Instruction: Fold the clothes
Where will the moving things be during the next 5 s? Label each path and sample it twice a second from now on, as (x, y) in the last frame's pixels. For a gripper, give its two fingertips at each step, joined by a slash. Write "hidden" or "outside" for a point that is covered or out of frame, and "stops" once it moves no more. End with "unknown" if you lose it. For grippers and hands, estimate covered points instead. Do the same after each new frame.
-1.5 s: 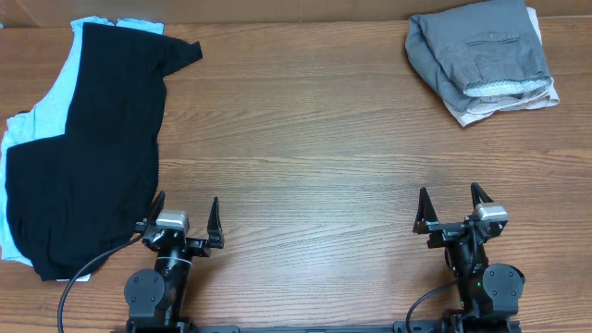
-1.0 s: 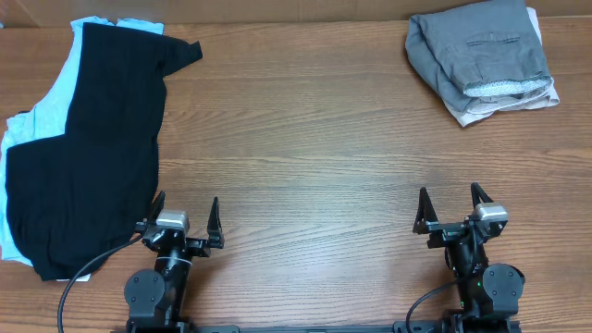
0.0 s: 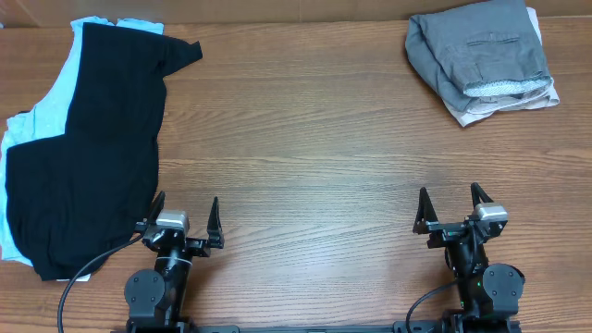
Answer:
black t-shirt: (97, 153) (97, 153) (97, 153) (97, 153) (97, 153) (97, 153) (97, 153) (97, 153) (102, 149) (123, 131) (180, 122)
robot's left gripper: (165, 193)/(214, 197) (165, 193)/(214, 197) (165, 193)/(214, 197) (163, 194)/(213, 197) (166, 197)/(216, 202) (144, 171)/(202, 177) (162, 147)/(212, 149) (144, 165)/(187, 165) (156, 187)/(157, 187) (208, 135)/(209, 135) (306, 104)/(307, 104)
robot's right gripper: (424, 189)/(472, 185) (424, 189)/(472, 185) (424, 189)/(472, 185) (427, 188)/(476, 186) (433, 182)/(483, 179) (431, 147)/(482, 140) (387, 112)/(421, 113) (378, 121)/(408, 126) stops

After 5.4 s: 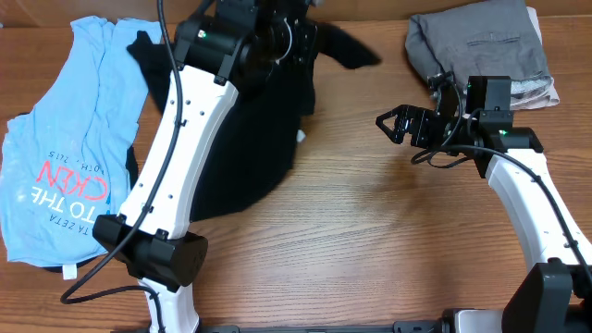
black t-shirt: (240, 109) (292, 85) (302, 87) (302, 88) (274, 78) (271, 137) (270, 182) (278, 164) (286, 147) stops
robot's left gripper: (320, 33)/(320, 33) outside outside outside outside outside (85, 119)/(85, 119) (158, 54)/(158, 54) (187, 30)/(192, 29) (164, 37)/(203, 28) (165, 34)/(215, 34)
robot's right gripper: (378, 122)/(409, 128) (355, 130)/(386, 125) (344, 134)/(368, 129) (372, 121)/(372, 121) (451, 81)/(451, 81) (504, 112)/(504, 112) (468, 105)/(468, 105) (427, 63)/(427, 63) (394, 39)/(396, 39) (367, 37)/(405, 40) (375, 84)/(417, 91)

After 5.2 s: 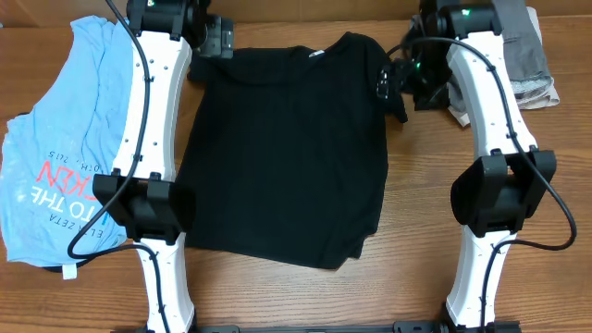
black t-shirt: (288, 151) (288, 151) (288, 151) (288, 151) (288, 151) (299, 156) (327, 162) (361, 166) stops
robot's left gripper: (169, 42)/(219, 44) (173, 61)/(222, 65) (173, 59)/(223, 63) (174, 57)/(223, 61) (174, 57)/(223, 61) (174, 56)/(223, 60) (174, 56)/(223, 60) (205, 73)/(248, 80) (273, 90)/(298, 122) (267, 116)/(282, 143) (261, 109)/(261, 109)
robot's right gripper: (375, 104)/(416, 112) (356, 153)/(395, 158) (361, 226)/(390, 232) (354, 247)/(372, 250) (351, 250)/(366, 252) (374, 256)/(375, 256) (445, 224)/(445, 224) (490, 202)/(493, 211) (481, 179)/(498, 217) stops

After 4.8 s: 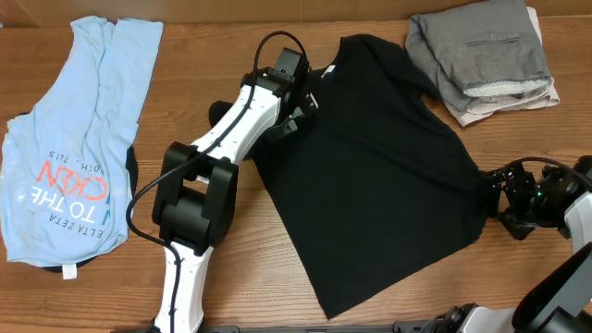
black t-shirt: (361, 166) (357, 165) (332, 154) (330, 154) (328, 154) (317, 159) (298, 164) (296, 164) (294, 164) (294, 164) (284, 150)
robot's left gripper: (269, 121)/(269, 122) (229, 94)/(229, 95) (168, 108)/(177, 109) (167, 132)/(190, 132) (183, 144)/(198, 145) (177, 157)/(177, 157) (152, 177)/(159, 175) (155, 98)/(188, 99) (269, 46)/(300, 70) (286, 54)/(315, 78) (239, 57)/(274, 64)
robot's right gripper: (481, 178)/(498, 215) (481, 178)/(498, 214) (472, 175)/(492, 211) (436, 166)/(465, 193) stops

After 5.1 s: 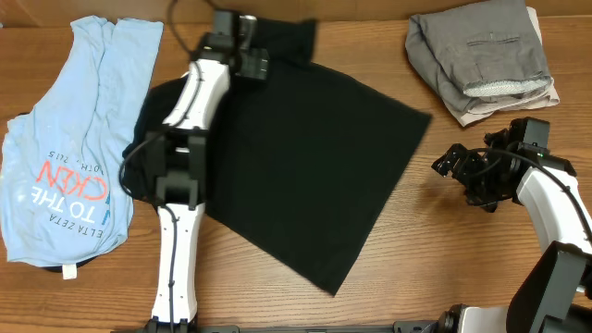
black t-shirt: (281, 146) (270, 144) stops
robot's left gripper: (219, 60)/(255, 63) (186, 82)/(223, 78) (156, 47)/(202, 42) (61, 17)/(137, 8) (93, 138)/(159, 123) (142, 185)/(192, 173) (140, 179)/(189, 165) (140, 178)/(189, 164) (142, 181)/(191, 168) (153, 213)/(201, 200) (159, 241)/(201, 221)
robot's right gripper: (434, 167)/(465, 192) (425, 154)/(458, 175) (450, 112)/(488, 136) (445, 134)/(483, 153) (432, 184)/(474, 203) (342, 228)/(384, 233) (330, 250)/(359, 250) (347, 255)/(369, 257) (398, 226)/(418, 237) (418, 197)/(447, 216) (411, 200)/(445, 218)

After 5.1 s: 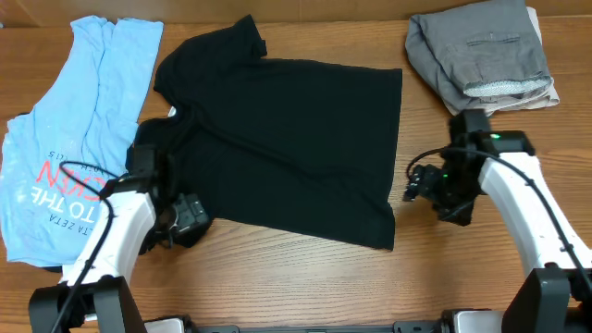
black t-shirt: (270, 142) (267, 147) (265, 150) (265, 151) (266, 149) (270, 141) (272, 139) (273, 132) (274, 125) stops
robot's left gripper: (154, 243)/(195, 221) (158, 235)/(176, 222) (172, 231)/(172, 231) (174, 231)/(174, 231) (178, 239)/(178, 239) (170, 216)/(170, 216) (168, 205)/(168, 205) (161, 165)/(161, 165) (179, 137)/(179, 137) (190, 137)/(196, 135) (175, 138)/(212, 125)
robot's right gripper: (403, 201)/(438, 217) (388, 202)/(423, 216) (389, 216)/(424, 231) (360, 256)/(389, 265) (380, 271)/(380, 271) (408, 229)/(408, 229) (414, 218)/(414, 218) (401, 168)/(401, 168) (399, 156)/(399, 156) (397, 153)/(397, 153) (386, 145)/(413, 157)

